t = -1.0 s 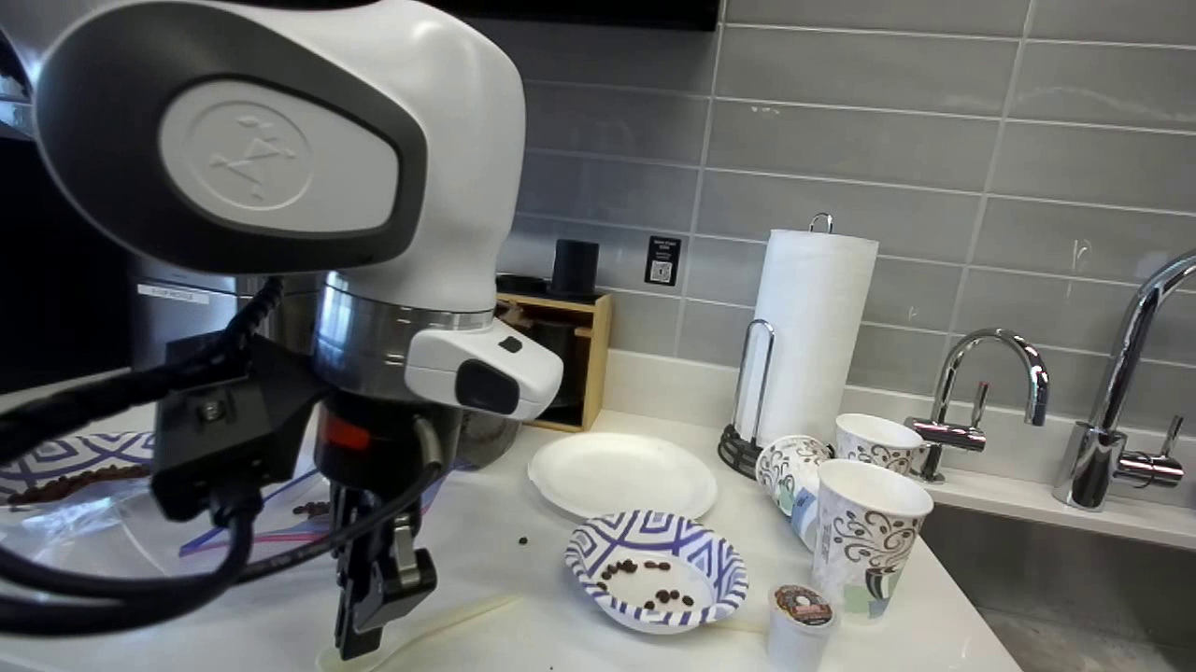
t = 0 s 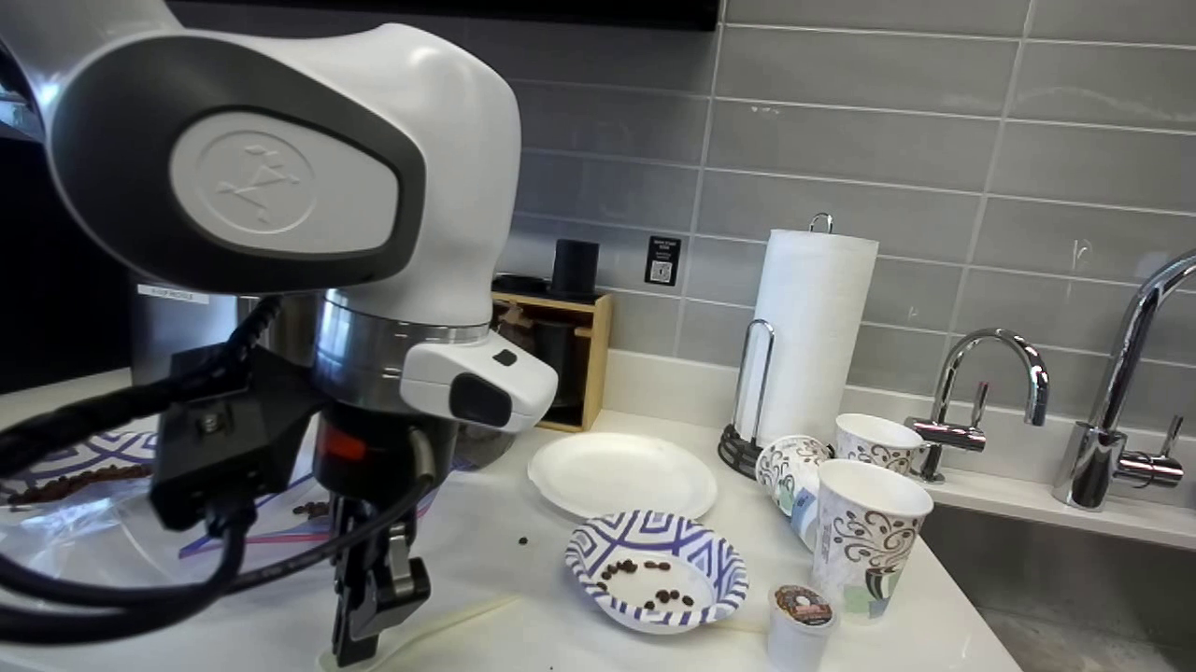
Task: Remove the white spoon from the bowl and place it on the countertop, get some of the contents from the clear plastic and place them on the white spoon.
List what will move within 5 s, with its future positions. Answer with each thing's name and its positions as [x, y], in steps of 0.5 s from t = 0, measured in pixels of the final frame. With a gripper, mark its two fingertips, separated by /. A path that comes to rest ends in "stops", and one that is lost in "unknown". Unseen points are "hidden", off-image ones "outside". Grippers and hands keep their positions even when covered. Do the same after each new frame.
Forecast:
gripper: [355, 659]/[351, 648] [351, 656]/[347, 645] [364, 650]/[360, 639] [359, 657]/[356, 646] outside/[351, 626] outside/[357, 586] outside/[364, 580] [428, 636]/[383, 551] [439, 574]/[372, 498] [459, 508]/[376, 446] [475, 482]/[385, 428]

